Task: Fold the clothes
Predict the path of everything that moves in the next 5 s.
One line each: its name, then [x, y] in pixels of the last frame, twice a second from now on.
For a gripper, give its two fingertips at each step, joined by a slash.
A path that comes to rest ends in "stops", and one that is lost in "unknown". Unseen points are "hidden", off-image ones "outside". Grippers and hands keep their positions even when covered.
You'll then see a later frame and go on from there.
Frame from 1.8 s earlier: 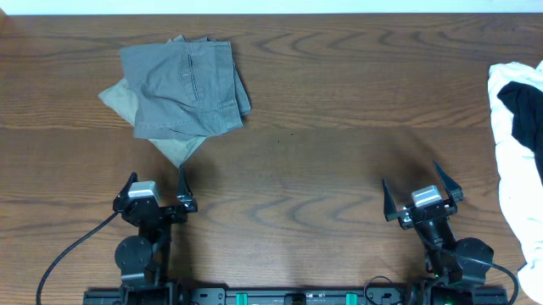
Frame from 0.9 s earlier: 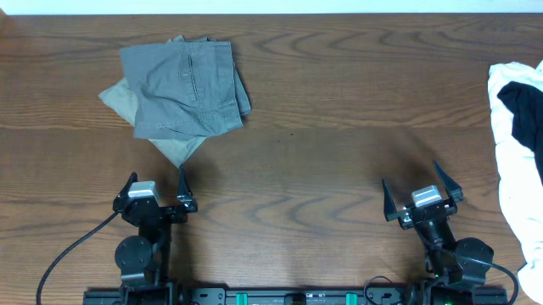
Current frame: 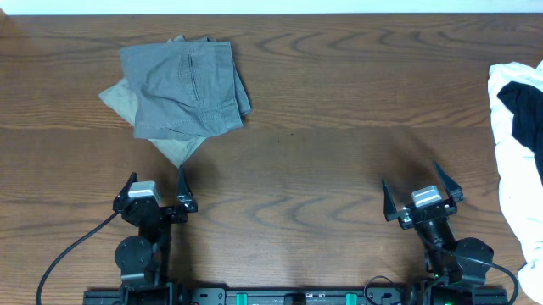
robot's left gripper: [139, 175]/[181, 168] [139, 175]/[181, 168] [139, 175]/[181, 168] [141, 175]/[184, 169] [146, 177]/[187, 171] [149, 176]/[190, 170] [154, 163]/[196, 164] [147, 155]/[191, 157] [142, 145]/[185, 138] [156, 148]/[195, 136] [159, 136]/[199, 128]
robot's right gripper: [383, 179]/[430, 162] [383, 179]/[430, 162] [383, 179]/[430, 162] [383, 179]/[430, 162] [383, 179]/[430, 162] [383, 179]/[430, 162] [378, 181]/[423, 160] [377, 181]/[423, 160] [382, 173]/[425, 156] [381, 140]/[416, 140] [398, 115]/[435, 127]

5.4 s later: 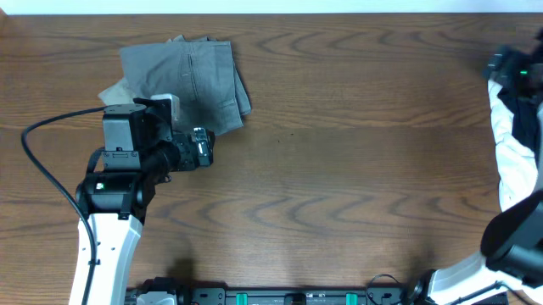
dark navy T-shirt: [529, 120] [529, 120] [529, 119] [522, 116] [443, 114] [368, 116] [350, 119] [350, 119] [350, 119] [353, 119] [355, 125]
robot's left gripper: [172, 142]/[213, 136] [173, 142]/[213, 136] [173, 143]/[213, 137] [173, 143]/[213, 137] [169, 141]/[211, 136] [168, 141]/[210, 137] [184, 144]/[225, 141] [185, 142]/[225, 140] [185, 142]/[225, 140] [185, 141]/[225, 139] [217, 140]/[256, 143]
robot's right gripper: [498, 66]/[534, 88] outside outside outside [400, 45]/[400, 45] [297, 87]/[308, 83] [402, 88]/[425, 97] [412, 153]/[429, 165] [423, 158]/[424, 159] [449, 130]/[449, 130] [459, 148]/[459, 148]

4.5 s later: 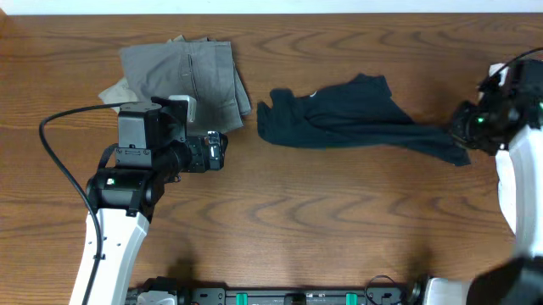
dark navy T-shirt: [353, 119] [355, 125] [356, 130] [356, 129] [356, 128] [356, 128] [350, 131] [341, 136] [341, 139] [340, 142] [340, 145]
robot's left gripper: [185, 141]/[225, 139] [217, 140]/[256, 143] [268, 117]/[300, 127] [283, 110]/[301, 115] [275, 117]/[300, 126] [291, 125]/[299, 128] [271, 119]/[272, 119] [255, 110]/[256, 110] [259, 122]/[260, 123] [270, 132]/[272, 132] [274, 134]/[275, 135]
robot's right gripper: [449, 130]/[449, 130] [459, 148]/[459, 148] [456, 166]/[456, 166] [456, 164]/[456, 164] [458, 156]/[458, 156] [458, 155]/[458, 155] [474, 144]/[474, 144] [477, 138]/[477, 138] stops

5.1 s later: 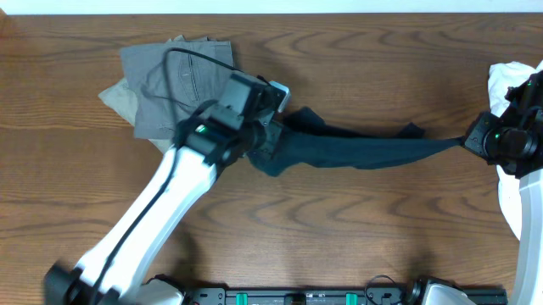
dark navy T-shirt: [339, 146] [338, 148] [351, 155] [355, 163] [351, 163] [351, 161] [357, 161] [370, 159] [375, 158] [375, 158] [365, 155]
robot's left gripper: [273, 130]/[273, 131] [234, 110]/[235, 111] [237, 93]/[238, 94] [295, 60]/[296, 61] [257, 56]/[295, 73] [242, 87]/[256, 92] [235, 99]/[255, 106] [231, 101]/[263, 112] [240, 135]/[270, 144] [250, 172]/[272, 179] [247, 158]/[248, 158]
robot's right gripper: [476, 138]/[476, 138] [530, 122]/[530, 122] [539, 130]/[539, 130] [500, 86]/[505, 89] [472, 90]/[499, 105] [454, 118]/[454, 118] [445, 133]/[445, 133] [485, 126]/[485, 126] [483, 89]/[491, 95] [443, 114]/[453, 122] [441, 143]/[450, 150]

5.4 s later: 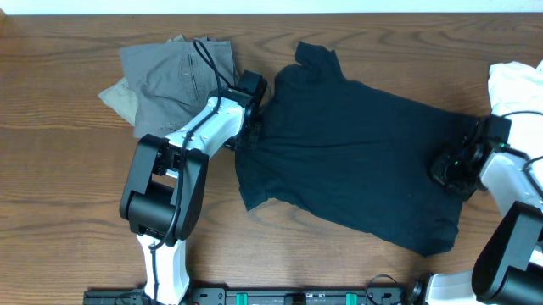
dark navy T-shirt: [356, 152] [363, 150] [372, 147] [372, 147] [373, 147] [373, 148] [377, 148] [377, 146] [378, 143] stops
robot's left gripper: [235, 143]/[236, 143] [214, 139]/[246, 143] [226, 152]/[263, 154] [260, 200]/[292, 211] [279, 201]/[295, 217] [275, 215]/[275, 216] [295, 176]/[295, 177] [271, 149]/[273, 150] [266, 145]/[274, 152] [264, 148]/[273, 155] [270, 156]/[282, 165]
robot's right gripper: [434, 180]/[436, 181] [458, 172]/[459, 173] [452, 140]/[463, 149] [455, 127]/[472, 140] [451, 129]/[468, 144] [450, 132]/[467, 146] [446, 150]/[465, 165] [427, 189]/[444, 204] [426, 209]/[444, 225] [431, 227]/[446, 243] [446, 231]/[446, 231]

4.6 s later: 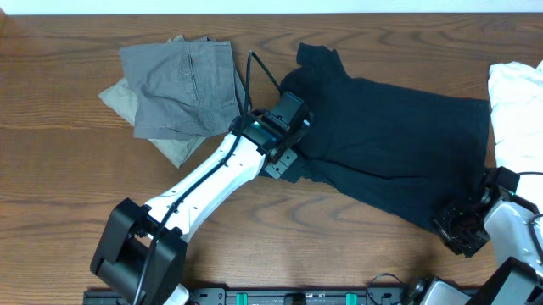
dark navy T-shirt: [378, 141] [380, 141] [381, 141] [381, 140] [381, 139] [381, 139] [380, 139] [378, 137] [374, 132] [370, 129] [364, 127]
robot's left gripper: [265, 151]/[274, 158] [272, 159]/[284, 169] [279, 164]/[290, 175] [279, 164]/[290, 176] [278, 164]/[292, 178] [280, 169]/[295, 186] [278, 177]/[278, 177] [270, 190]/[270, 191] [293, 174]/[294, 175] [298, 151]/[298, 152] [278, 125]/[282, 130]
robot's right gripper: [437, 232]/[445, 242] [446, 227]/[446, 227] [443, 222]/[460, 243] [449, 236]/[449, 236] [450, 218]/[450, 218] [449, 215]/[449, 215] [448, 213]/[448, 213] [455, 211]/[455, 211] [469, 180]/[469, 180] [481, 152]/[481, 152] [461, 147]/[468, 155]

